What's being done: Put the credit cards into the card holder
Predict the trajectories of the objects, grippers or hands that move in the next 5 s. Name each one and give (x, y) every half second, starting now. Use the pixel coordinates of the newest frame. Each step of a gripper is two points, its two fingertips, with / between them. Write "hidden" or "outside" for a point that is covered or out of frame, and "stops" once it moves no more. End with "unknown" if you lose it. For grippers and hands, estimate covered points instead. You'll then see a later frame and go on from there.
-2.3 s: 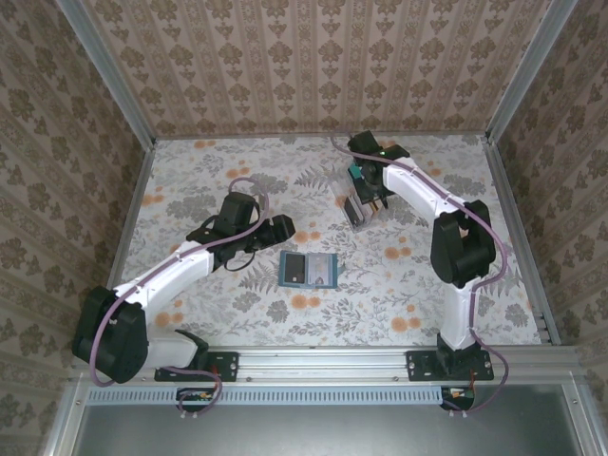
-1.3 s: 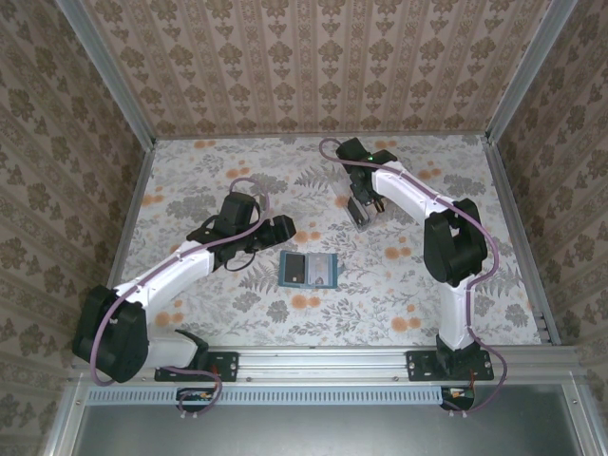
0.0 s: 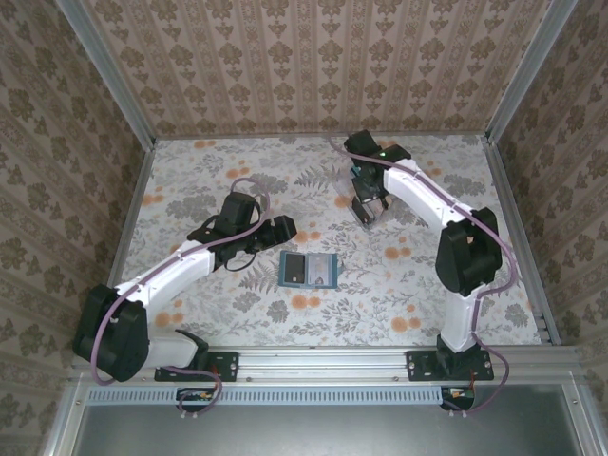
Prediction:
orange card with black stripe: (379, 198) (375, 203) (340, 214) (320, 217) (316, 219) (317, 222) (317, 224) (324, 243) (330, 259) (329, 263) (327, 266)
robot's left gripper: (272, 238)/(293, 230) (275, 234)/(294, 224) (290, 228)/(304, 215) (307, 220)/(314, 212) (311, 214)/(311, 213) (310, 212)/(310, 212) (305, 219)/(309, 213) (277, 244)/(293, 234) (269, 256)/(288, 247) (270, 263)/(289, 254) (274, 266)/(289, 260)
robot's right gripper: (376, 190)/(376, 190) (373, 191)/(373, 191) (345, 213)/(345, 214) (327, 216)/(327, 216) (325, 220)/(327, 222) (320, 218)/(324, 222) (319, 216)/(320, 217) (331, 238)/(331, 238) (333, 254)/(333, 254) (337, 260)/(337, 260) (332, 262)/(333, 262)

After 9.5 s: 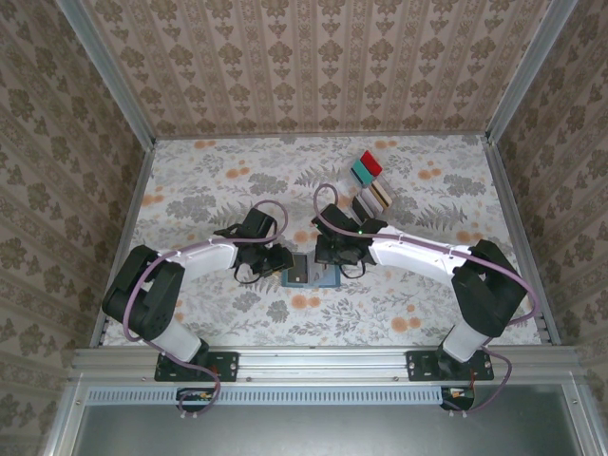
orange card with black stripe: (321, 262) (314, 262) (319, 262) (327, 259) (316, 263) (310, 267) (307, 266) (307, 266) (309, 267) (306, 267) (303, 268)
robot's left gripper: (282, 269)/(290, 266) (281, 268)/(290, 265) (275, 263)/(287, 258) (271, 261)/(285, 256) (276, 267)/(288, 263) stops
robot's right gripper: (325, 254)/(326, 254) (316, 255)/(317, 255) (312, 254)/(313, 254) (339, 246)/(339, 246) (319, 261)/(319, 261) (315, 265)/(316, 266) (312, 266)/(312, 266) (313, 265)/(313, 266) (314, 267)/(315, 267) (312, 267)/(313, 267) (306, 266)/(307, 266)

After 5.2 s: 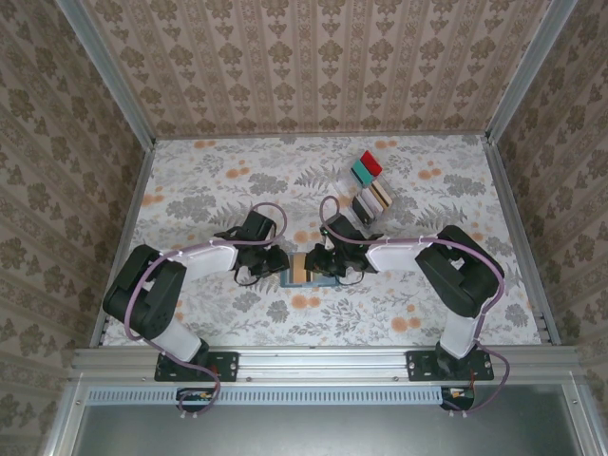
robot's left gripper: (280, 269)/(286, 267) (281, 269)/(286, 267) (281, 269)/(286, 267) (281, 269)/(287, 267) (279, 269)/(287, 266) (277, 264)/(286, 261) (276, 264)/(286, 261) (279, 262)/(288, 259) (288, 262)/(296, 260) (288, 262)/(296, 260) (277, 244)/(288, 241)
robot's right gripper: (306, 268)/(310, 269) (305, 270)/(312, 271) (309, 270)/(316, 271) (305, 271)/(310, 271) (300, 269)/(307, 271) (310, 263)/(318, 264) (319, 268)/(327, 269) (326, 265)/(335, 266) (341, 272)/(349, 273) (339, 266)/(349, 269) (344, 214)/(372, 219)

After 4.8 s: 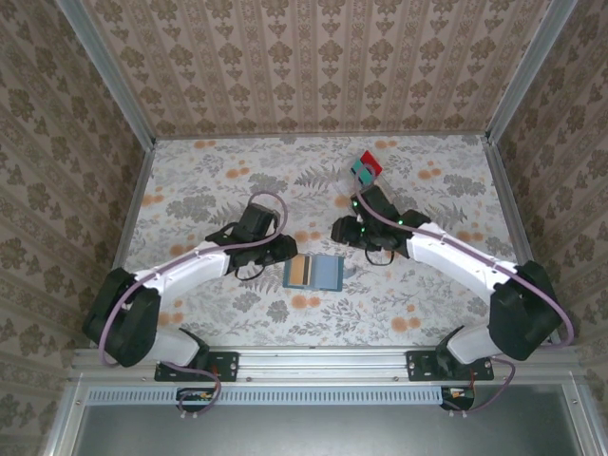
clear box of cards: (366, 189) (366, 189) (366, 189) (366, 189) (366, 189) (366, 188) (368, 187) (369, 186) (372, 185) (377, 184) (378, 183)
robot's left gripper: (285, 253)/(294, 250) (255, 239)/(278, 230) (241, 241)/(267, 228) (248, 245)/(272, 232) (251, 247)/(275, 234) (252, 247)/(276, 234) (252, 248)/(276, 234) (252, 247)/(276, 234) (252, 246)/(276, 233) (253, 246)/(277, 233) (256, 243)/(280, 231)
robot's right gripper: (337, 234)/(353, 238) (356, 202)/(390, 206) (354, 208)/(376, 205) (359, 208)/(372, 204) (359, 211)/(370, 206) (363, 211)/(373, 205) (368, 206)/(374, 202) (369, 205)/(373, 203) (370, 202)/(372, 201) (366, 205)/(366, 205) (361, 207)/(361, 206)

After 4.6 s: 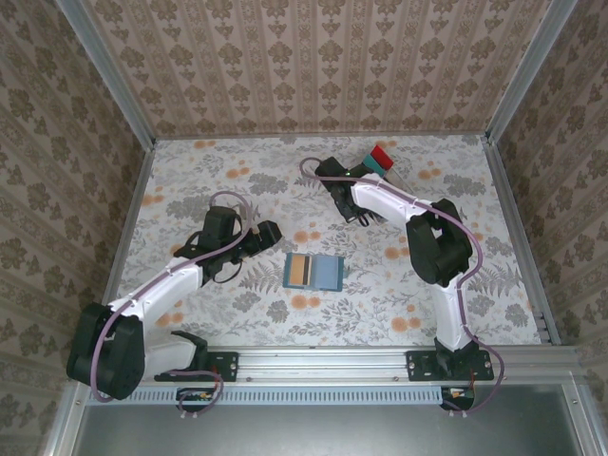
black credit card: hidden hidden hidden (321, 226) (312, 223) (311, 222) (310, 222) (308, 227) (306, 243) (304, 258) (306, 265)
robot's left gripper: (253, 246)/(277, 233) (258, 243)/(280, 231) (274, 236)/(292, 226) (291, 228)/(303, 218) (297, 219)/(304, 210) (302, 218)/(305, 213) (302, 215)/(302, 214) (296, 220)/(297, 220) (296, 247)/(296, 247) (299, 254)/(299, 254) (301, 260)/(301, 260)
robot's right gripper: (365, 206)/(365, 206) (360, 206)/(361, 206) (345, 218)/(345, 218) (326, 228)/(326, 228) (319, 222)/(319, 223) (316, 219)/(317, 219) (318, 223)/(318, 223) (323, 230)/(326, 233) (321, 260)/(325, 261) (330, 269)/(334, 270) (335, 268)/(339, 269)

